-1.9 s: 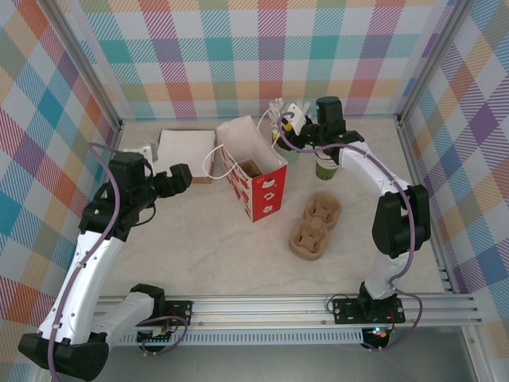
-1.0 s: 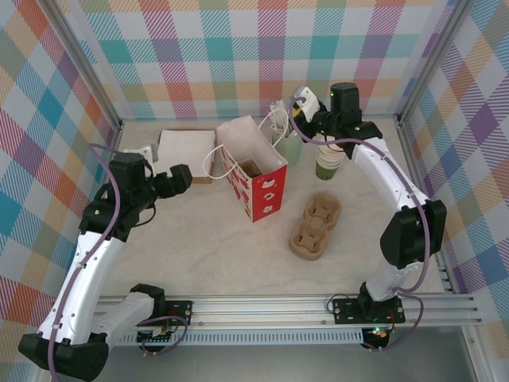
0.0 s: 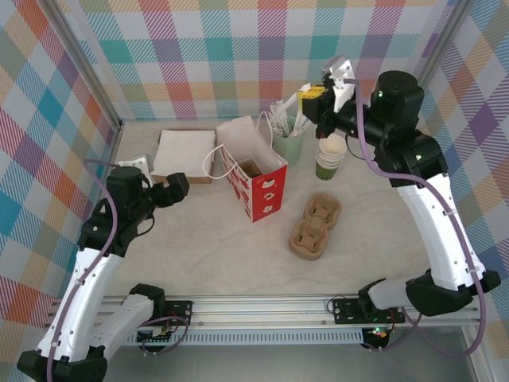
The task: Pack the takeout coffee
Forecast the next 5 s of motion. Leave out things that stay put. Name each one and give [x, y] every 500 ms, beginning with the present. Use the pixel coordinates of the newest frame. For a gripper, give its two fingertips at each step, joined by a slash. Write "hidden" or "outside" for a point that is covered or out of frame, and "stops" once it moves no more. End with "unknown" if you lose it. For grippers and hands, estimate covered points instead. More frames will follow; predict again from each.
white wrapped straw: [289, 102] [266, 99] [264, 89] [242, 132] [240, 149] [239, 155] stops
robot's left gripper: [154, 185]/[182, 178] [151, 187]/[178, 179] [150, 189]/[177, 179] [149, 189]/[177, 179] [154, 189]/[183, 178] [146, 188]/[163, 166] [160, 189]/[166, 169] [167, 186]/[170, 172] [168, 179]/[168, 173] [167, 175]/[167, 174] [163, 164]/[163, 164]
robot's right gripper: [298, 95]/[299, 95] [271, 87]/[272, 87] [267, 79]/[268, 79] [240, 119]/[241, 118] [242, 117]/[253, 105] [280, 149]/[308, 127] [300, 170]/[330, 154] [302, 170]/[333, 156] [300, 171]/[331, 156] [299, 171]/[330, 156] [299, 174]/[329, 160]

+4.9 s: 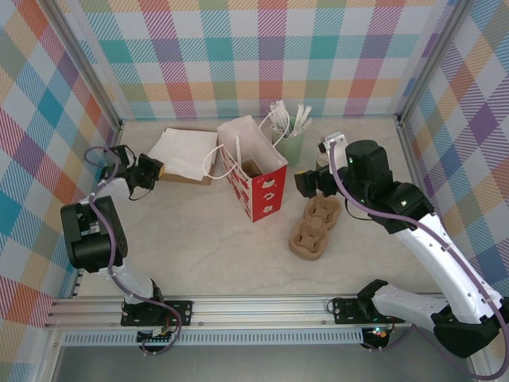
white paper napkin: [183, 153] [165, 141] [188, 131] [214, 149] [235, 161] [236, 151] [236, 138] [241, 140] [246, 143] [248, 151] [252, 156]
robot's left gripper: [164, 166]/[164, 166] [157, 125]/[157, 125] [188, 115]/[188, 115] [229, 142]/[229, 142] [239, 146]/[239, 146] [238, 145]/[238, 145] [206, 144]/[217, 165] [172, 173]/[192, 183] [167, 182]/[189, 189] stops
robot's right gripper: [299, 173]/[330, 159] [296, 176]/[324, 158] [276, 173]/[292, 138] [243, 180]/[249, 144] [231, 178]/[236, 148] [238, 168]/[238, 167] [250, 135]/[251, 134] [247, 136]/[247, 135] [250, 147]/[251, 146] [250, 161]/[251, 161] [253, 169]/[253, 168]

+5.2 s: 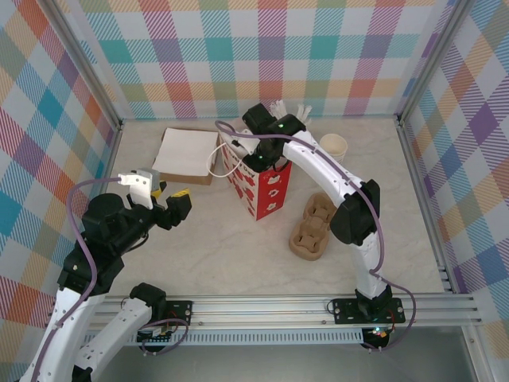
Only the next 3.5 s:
robot's left gripper: [168, 183]/[190, 190] [169, 183]/[191, 190] [158, 181]/[185, 182] [131, 184]/[165, 175] [133, 202]/[163, 191] [141, 205]/[169, 196] [148, 201]/[176, 195] [160, 195]/[187, 192]
robot's right gripper: [252, 170]/[254, 167] [249, 169]/[262, 157] [256, 155]/[274, 138] [313, 162]/[345, 145] [355, 190]/[387, 194] [349, 190]/[376, 197] [340, 185]/[367, 188] [340, 183]/[366, 185]

